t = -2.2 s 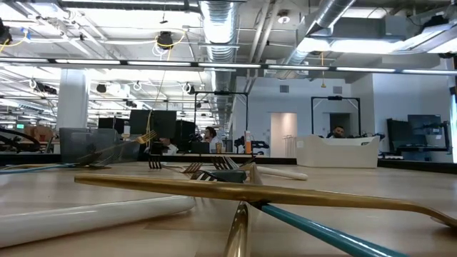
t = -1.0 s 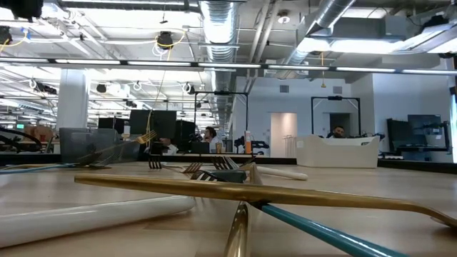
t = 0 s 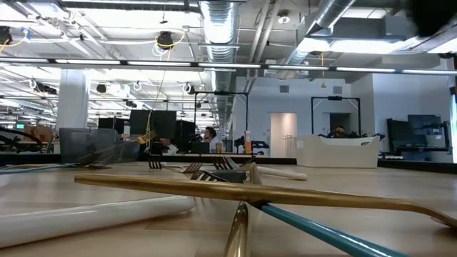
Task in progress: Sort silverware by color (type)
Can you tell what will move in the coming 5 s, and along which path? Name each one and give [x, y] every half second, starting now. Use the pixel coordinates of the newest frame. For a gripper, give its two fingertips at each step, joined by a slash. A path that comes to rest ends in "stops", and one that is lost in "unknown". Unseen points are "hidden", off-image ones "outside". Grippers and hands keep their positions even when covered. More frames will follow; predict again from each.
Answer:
gold fork: [278, 198] [285, 197] [292, 195] [298, 186] [275, 76] hidden hidden hidden [129, 89] [124, 105] [117, 132]
teal-handled fork: [303, 223] [306, 223] [309, 221] [318, 214] [321, 211] stops
shiny gold utensil: [241, 214] [241, 214] [239, 214] [228, 212] [224, 211] stops
robot's left gripper: outside outside outside outside outside outside outside outside [150, 60]/[151, 60] [130, 111]/[130, 111] [117, 124]/[123, 125]
robot's right gripper: [409, 28]/[415, 46] [359, 117]/[350, 120] [362, 211]/[352, 199] [323, 203]/[322, 202] [260, 85]/[261, 85] [224, 5]/[225, 7] outside outside [200, 2]/[208, 16] [226, 33]/[234, 42] [253, 58]/[261, 63]

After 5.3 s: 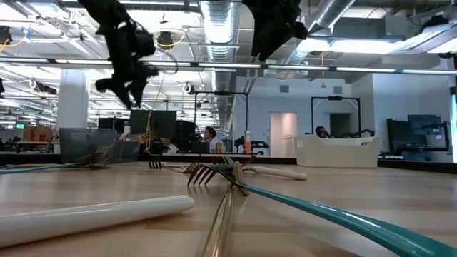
teal-handled utensil: hidden hidden hidden hidden hidden hidden hidden [417, 101] [358, 101] [328, 107] hidden
robot's left gripper: [132, 110]/[140, 109] [162, 61]/[167, 55] [167, 40]/[170, 32] [175, 25]/[178, 15] [176, 24]/[179, 13] [177, 24]/[180, 13] [180, 28]/[184, 18] [185, 28]/[189, 19] [183, 35]/[189, 27] [169, 49]/[174, 45] [165, 57]/[168, 56]
robot's right gripper: [255, 56]/[262, 61] [324, 83]/[331, 86] outside outside outside outside outside [414, 89]/[415, 89] [340, 98]/[340, 98] [319, 106]/[319, 106] [324, 110]/[325, 109]

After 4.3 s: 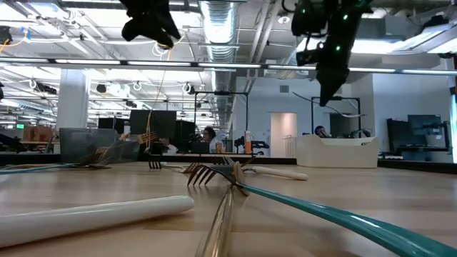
teal-handled fork: [50, 168] [50, 168] [50, 168] [50, 168] [50, 168] [50, 168] [50, 168] [82, 140] [163, 71] [187, 60] [210, 49]
teal-handled fork: [77, 163] [77, 163] [77, 163] [77, 163] [77, 163] [77, 163] [77, 163] [73, 162] [63, 161] stops
robot's left gripper: [173, 46]/[179, 39] [168, 53]/[172, 51] [166, 60]/[169, 58] [139, 96]/[144, 91] [81, 137]/[87, 132] [67, 150]/[71, 150] [51, 171]/[54, 173] [54, 162]/[54, 162] [165, 73]/[165, 72] [205, 45]/[205, 45] [217, 47]/[217, 46]
robot's right gripper: [323, 106]/[323, 105] [323, 109]/[323, 108] [322, 111]/[323, 109] [313, 111]/[319, 112] [296, 101]/[302, 104] [295, 97]/[300, 101] [294, 95]/[300, 98] [284, 85]/[290, 91] [244, 38]/[248, 50] [230, 6]/[235, 24] [226, 8]/[231, 22]

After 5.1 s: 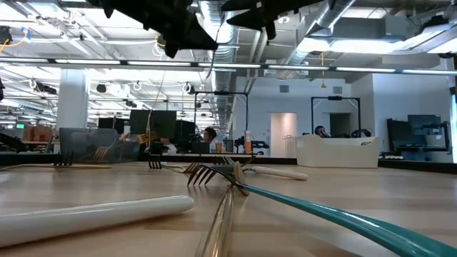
teal-handled fork: [215, 47] [216, 46] [244, 43] [296, 91] [337, 130] hidden hidden hidden hidden hidden hidden
teal-handled fork: [63, 161] [63, 161] [63, 161] [63, 161] [63, 161] [63, 161] [63, 162] [63, 162] [64, 163] [64, 163] [79, 165]
robot's left gripper: [217, 46]/[217, 46] [219, 45]/[219, 45] [215, 52]/[216, 50] [204, 71]/[207, 69] [198, 80]/[201, 77] [177, 96]/[181, 93] [95, 145]/[102, 144] [64, 147]/[75, 146] [50, 161]/[63, 161] [54, 175]/[65, 174] [69, 153]/[69, 153]
robot's right gripper: [223, 10]/[228, 24] [223, 18]/[228, 26] [243, 43]/[243, 43] [310, 88]/[310, 88] [319, 121]/[319, 120] [301, 119]/[306, 119] [251, 77]/[254, 84] [249, 77]/[252, 84] [250, 80]/[254, 87] [250, 79]/[254, 86] [249, 77]/[252, 84]

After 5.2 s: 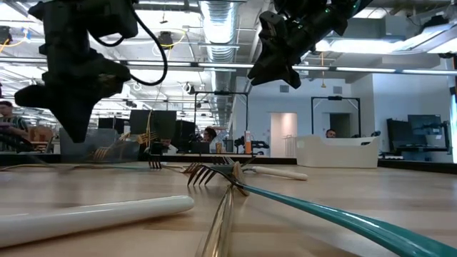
teal-handled fork: [89, 166] [96, 162] [102, 158] [119, 139] [177, 64] [204, 48] [220, 45] [256, 67] hidden hidden hidden
robot's left gripper: [80, 141]/[81, 141] [114, 141]/[119, 138] [92, 182]/[92, 182] [121, 142]/[121, 142] [184, 55]/[184, 55] [207, 43]/[207, 43] [224, 40]/[224, 40] [222, 55]/[224, 52] [201, 90]/[204, 88] [196, 97]/[198, 95] [170, 126]/[174, 125]
robot's right gripper: [249, 77]/[252, 84] [249, 77]/[252, 84] [248, 73]/[252, 81] [242, 66]/[245, 74] [223, 27]/[229, 44] [223, 20]/[229, 37] [222, 13]/[226, 25] [241, 55]/[241, 55] [303, 97]/[304, 97] [314, 107]/[321, 103] [276, 93]/[286, 96]

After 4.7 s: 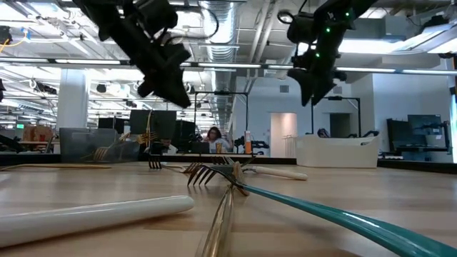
teal-handled fork: [196, 166] [196, 166] [196, 166] [207, 139] [217, 112] [234, 96] [260, 95] [286, 95] [319, 107] [346, 127] hidden
white-handled fork with dark tines: [170, 165] [170, 165] [170, 165] [154, 164] [138, 163] [129, 163] stops
robot's left gripper: [187, 107]/[190, 105] [167, 129]/[172, 127] [205, 137]/[205, 136] [200, 171]/[200, 172] [201, 159]/[201, 159] [223, 70]/[223, 70] [232, 45]/[232, 45] [226, 57]/[228, 55] [196, 99]/[200, 96] [189, 104]/[193, 102] [157, 139]/[162, 138]
robot's right gripper: [303, 106]/[314, 105] [267, 86]/[277, 91] [270, 87]/[280, 92] [275, 88]/[284, 93] [269, 83]/[281, 91] [236, 48]/[246, 62] [232, 37]/[239, 49] [246, 59]/[247, 61] [312, 99]/[313, 99] [327, 110]/[334, 106] [298, 106]/[309, 107]

